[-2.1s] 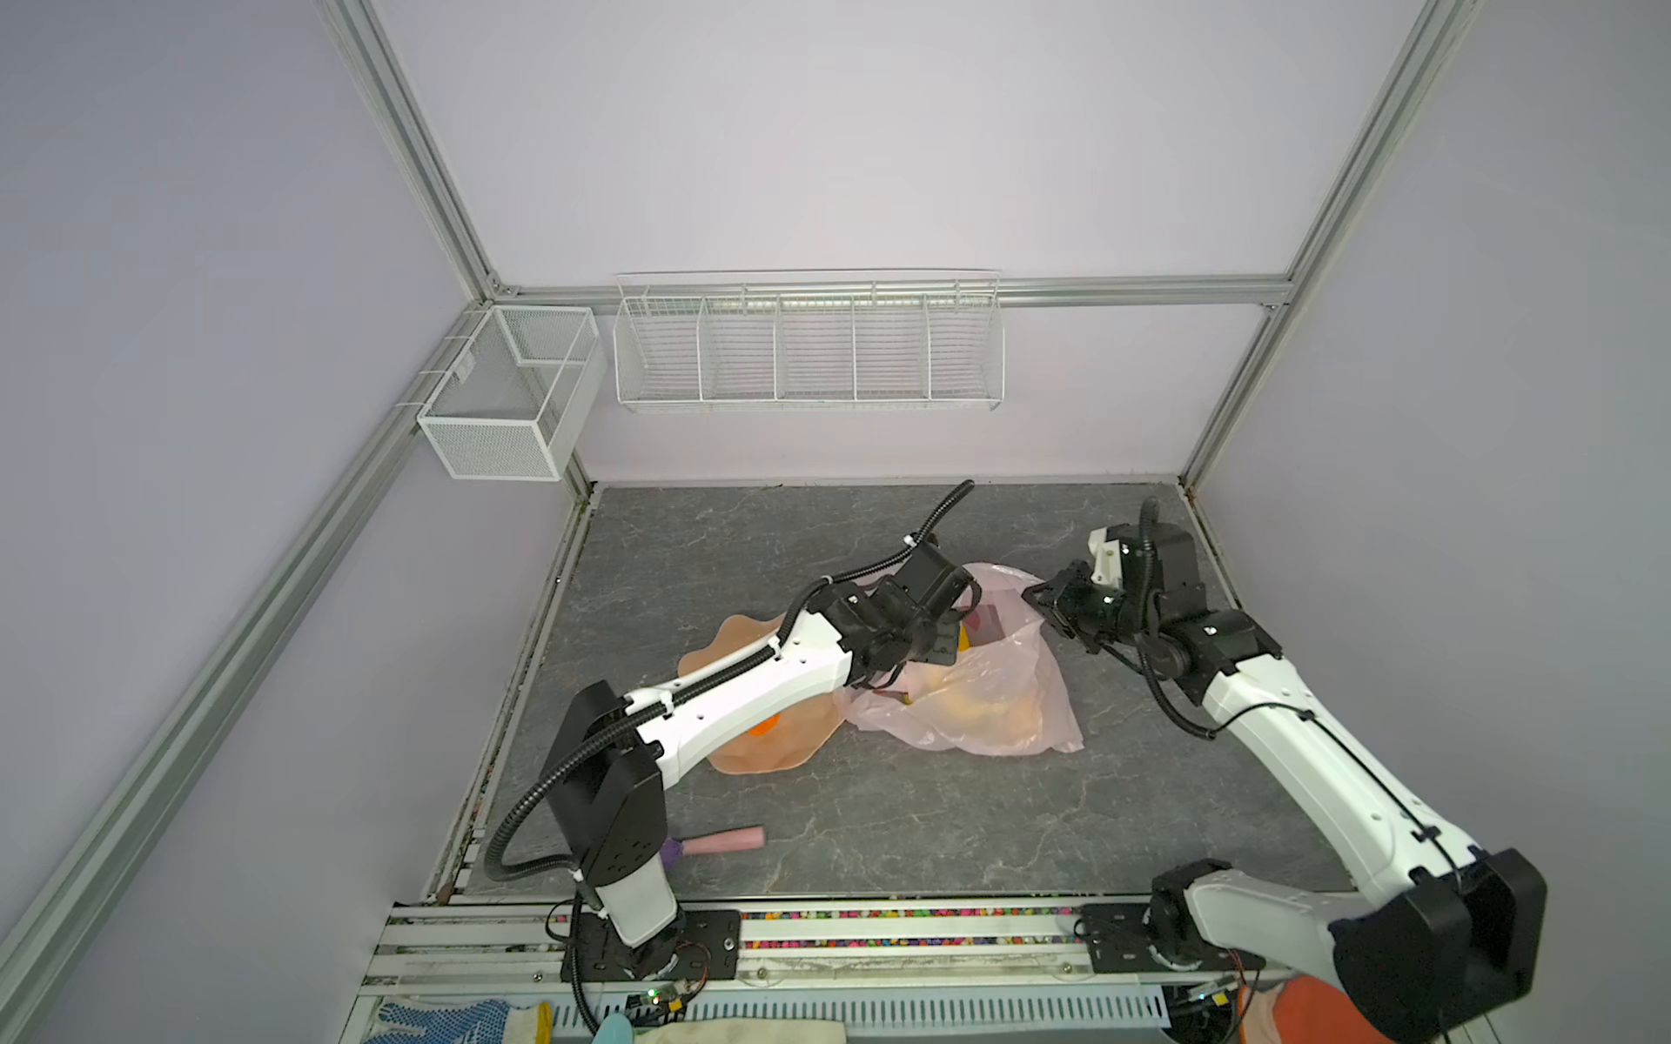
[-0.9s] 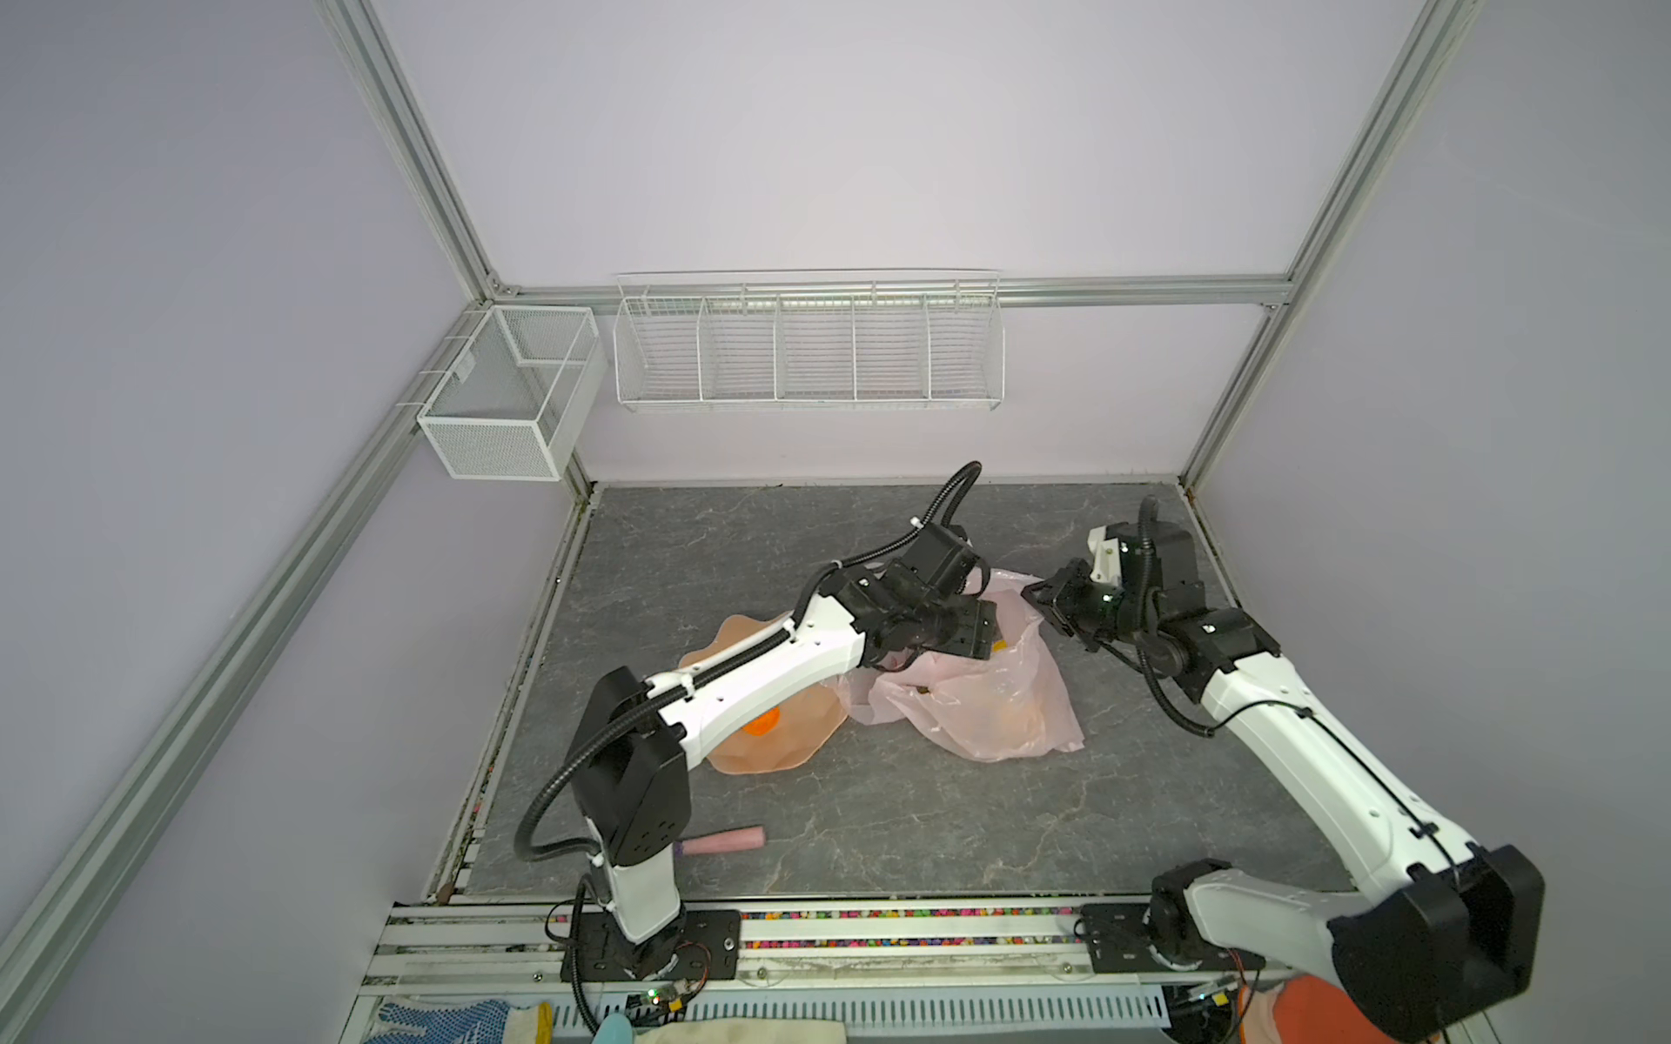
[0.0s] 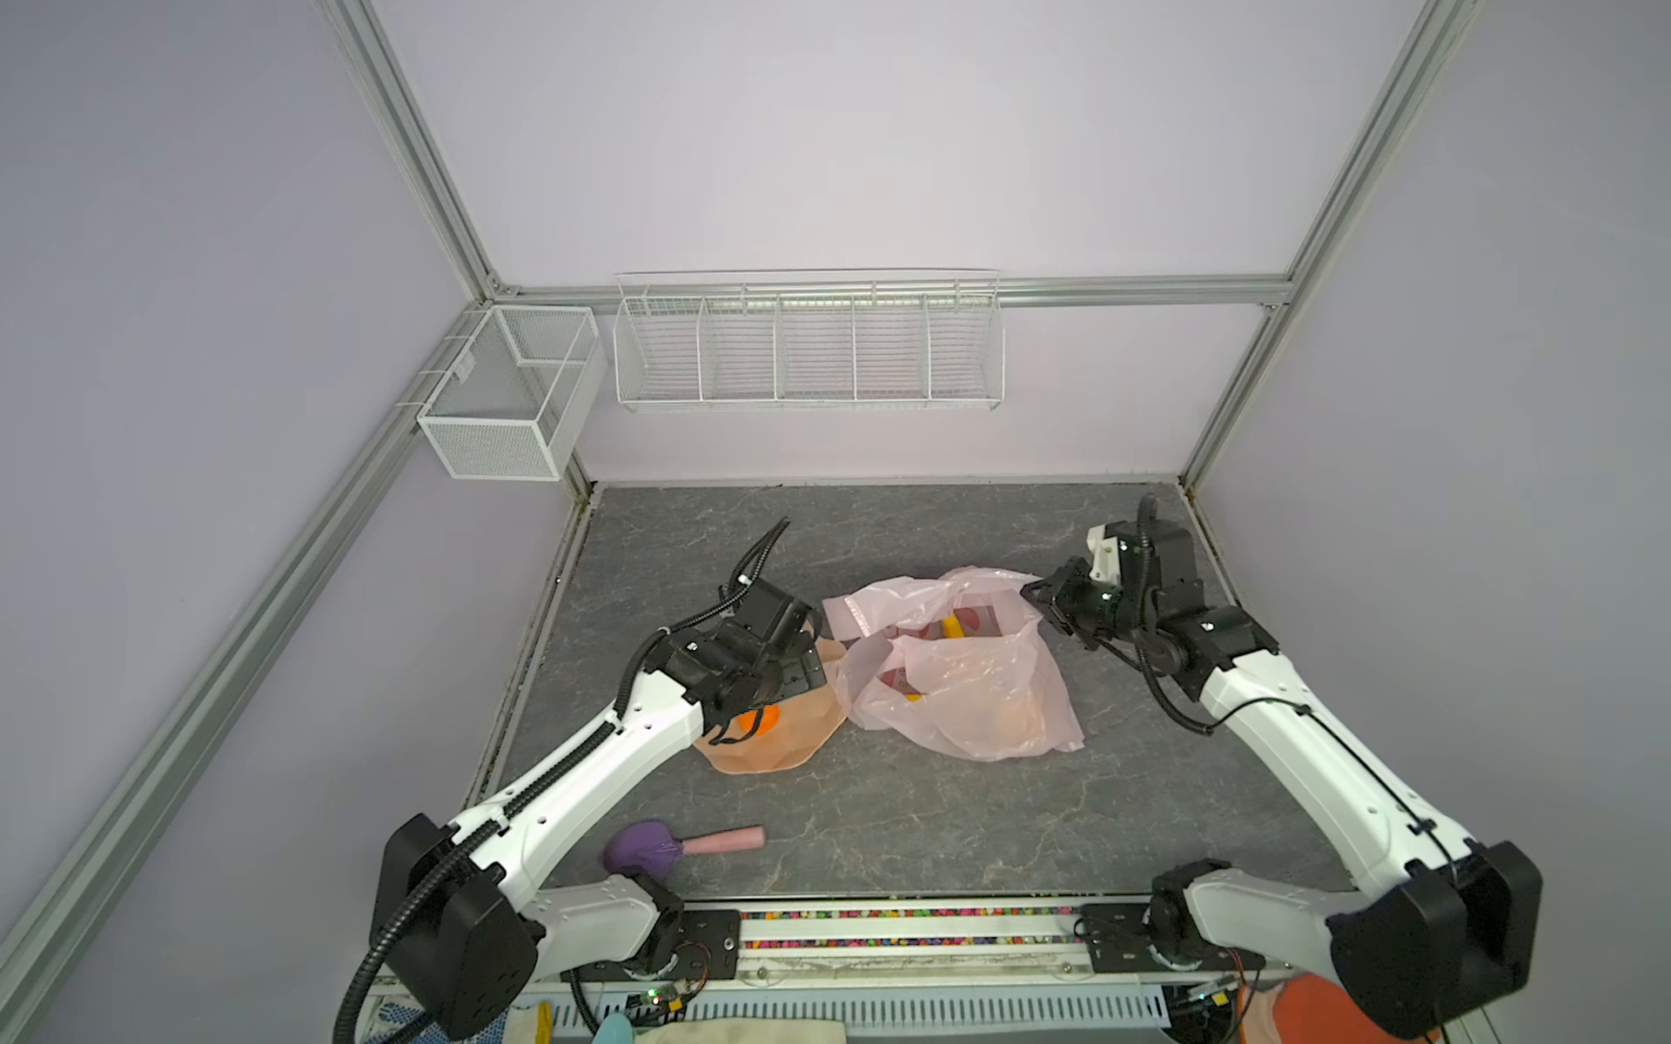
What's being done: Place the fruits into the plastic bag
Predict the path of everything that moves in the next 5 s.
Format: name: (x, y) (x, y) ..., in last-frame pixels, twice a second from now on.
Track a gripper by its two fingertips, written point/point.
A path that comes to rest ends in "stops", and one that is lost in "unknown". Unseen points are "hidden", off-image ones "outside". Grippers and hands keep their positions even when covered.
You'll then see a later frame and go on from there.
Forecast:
orange fruit: (760, 718) (760, 718) (760, 717) (760, 716) hidden hidden (833, 621) (885, 617) (924, 609) (942, 630) (962, 668)
yellow banana: (956, 634) (956, 634) (956, 634) (956, 634) (956, 634) (956, 634) (956, 634) (956, 634) (956, 634) (980, 649) (984, 660)
robot's left gripper: (744, 688)/(808, 664) (728, 715)/(790, 697) (728, 729)/(781, 715) (741, 726)/(777, 717) (742, 711)/(776, 702) (747, 647)/(781, 638) (812, 626)/(844, 633) (869, 614)/(899, 635) (906, 605)/(932, 628) (922, 623)/(946, 648) (936, 680)/(956, 708)

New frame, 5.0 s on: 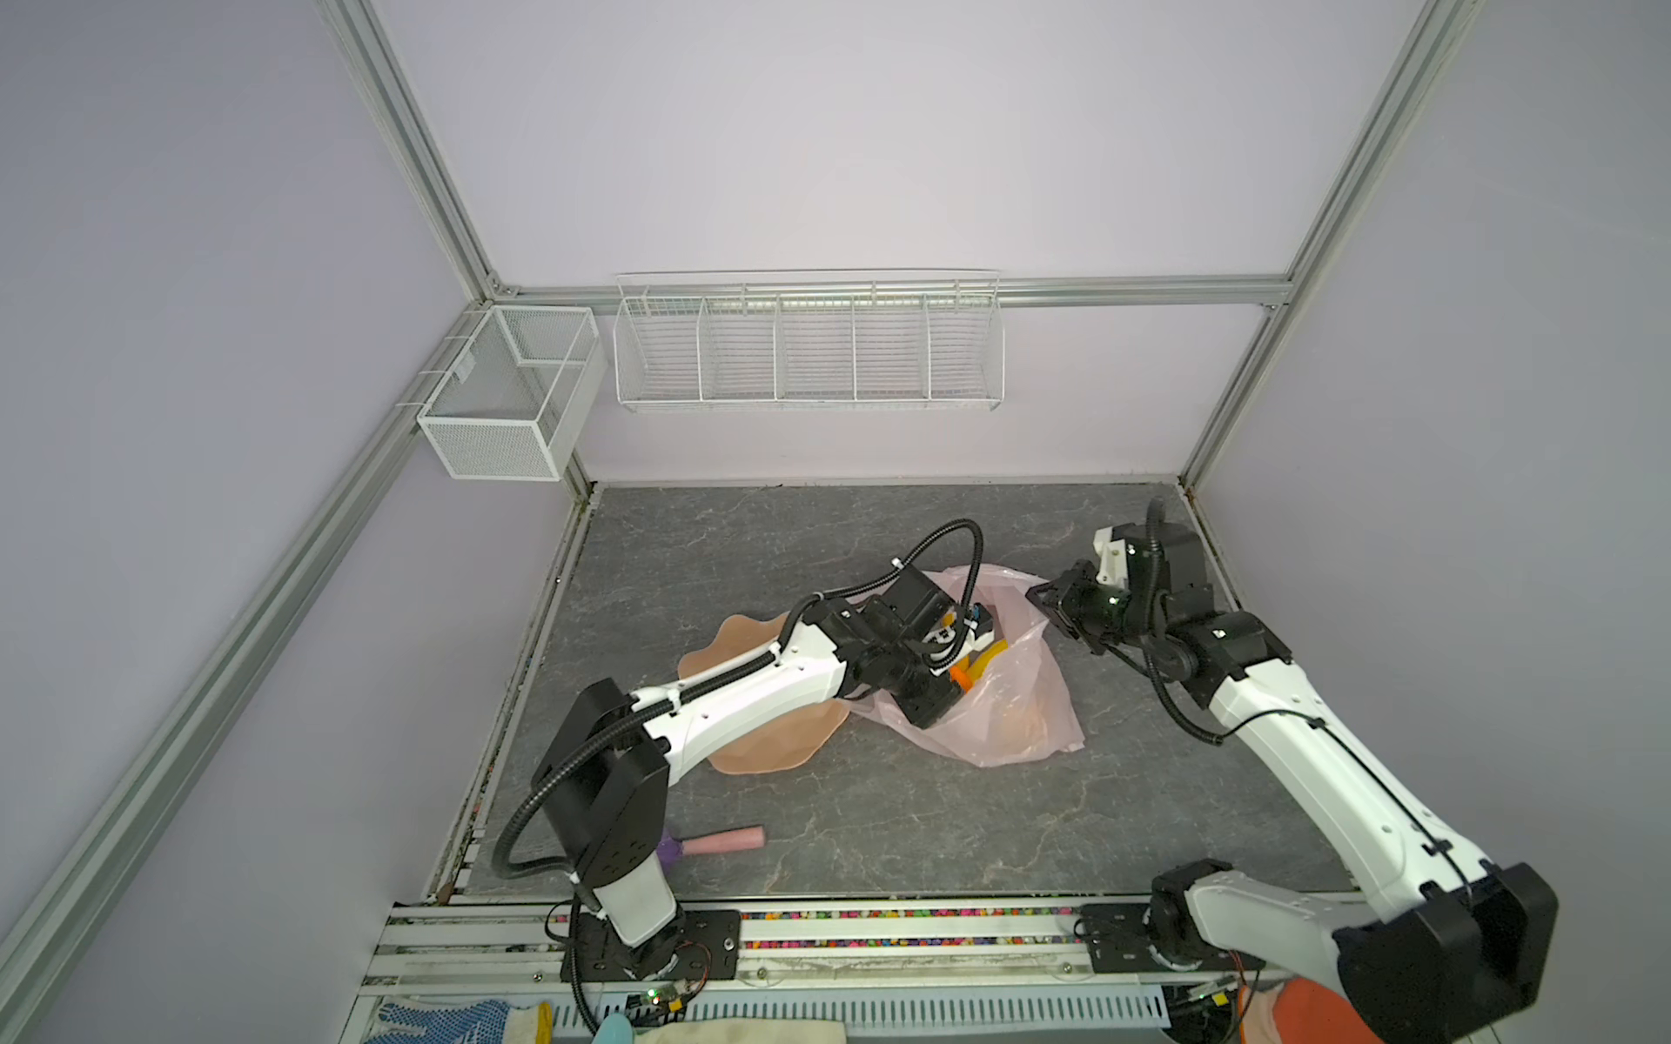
orange fruit: (963, 671) hidden hidden hidden hidden (927, 632) (927, 632) (927, 634) hidden hidden hidden
yellow banana: (984, 660) (985, 659) (955, 675) (937, 682) (939, 669) (953, 637) (953, 637) (953, 639) hidden hidden hidden
robot's left gripper: (936, 683)/(957, 710) (954, 668)/(974, 692) (953, 642)/(998, 684) (938, 616)/(986, 657) (900, 589)/(950, 627) (854, 583)/(910, 615) (883, 607)/(884, 608) stops
robot's right gripper: (1028, 592)/(1029, 594) (1028, 592)/(1029, 594) (1026, 592)/(1028, 594) (1023, 589)/(1024, 591) (1023, 586)/(1025, 588) (1025, 586)/(1027, 588) (1028, 585)/(1032, 589) (1006, 522)/(1050, 526) (879, 657)/(912, 619) (882, 701)/(904, 651) (895, 705)/(898, 695)

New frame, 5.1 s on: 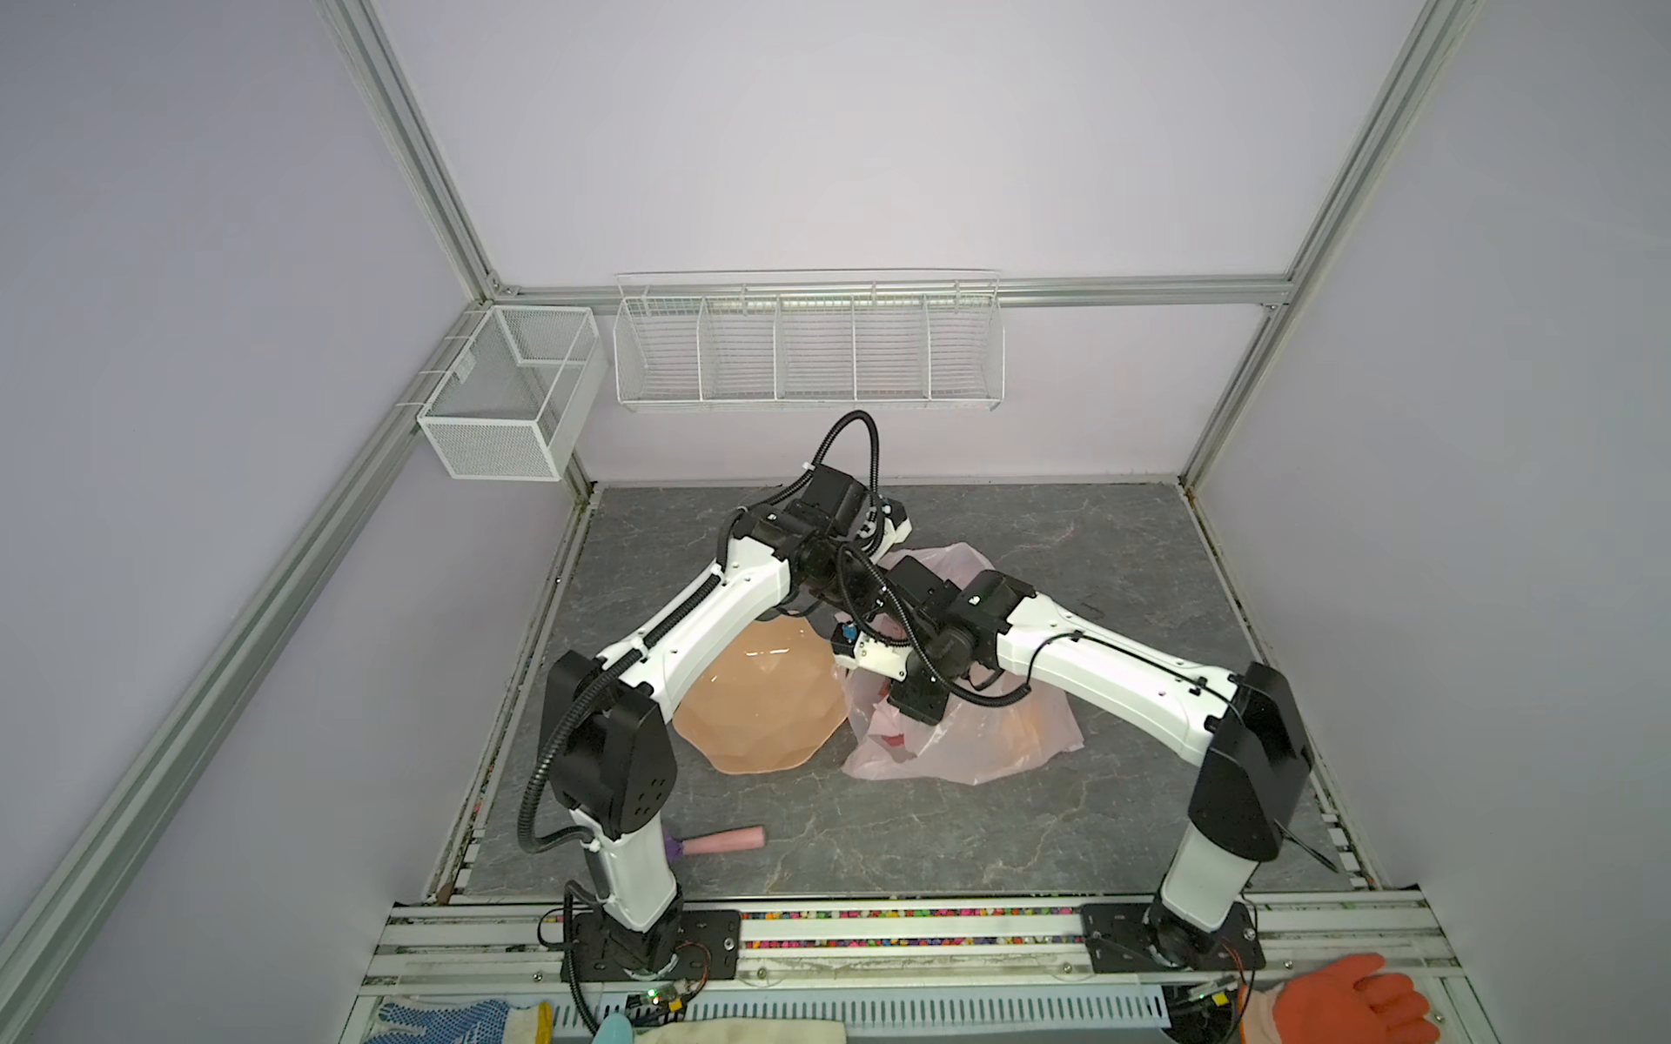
pink plastic bag: (958, 671) (956, 663) (961, 587) (933, 511) (935, 531) (915, 539) (893, 574) (901, 613) (898, 660) stops
robot's left gripper: (892, 606)/(892, 607) (892, 587)/(893, 587) (906, 433)/(907, 433) (865, 335)/(866, 334) (854, 409)/(855, 408) (822, 402)/(823, 401) (799, 443)/(834, 420) (623, 453)/(676, 405) (594, 616)/(658, 583) (601, 646)/(667, 623) (627, 647)/(688, 632)
robot's right gripper: (898, 705)/(899, 700) (903, 668)/(905, 665) (1008, 529)/(1011, 528) (1091, 457)/(1094, 457) (1068, 471)/(1070, 472) (1062, 480)/(1064, 480) (1042, 481)/(1074, 486) (1116, 477)/(1169, 497) (1167, 585)/(1228, 609) (1134, 637)/(1191, 654) (1105, 625)/(1162, 633)

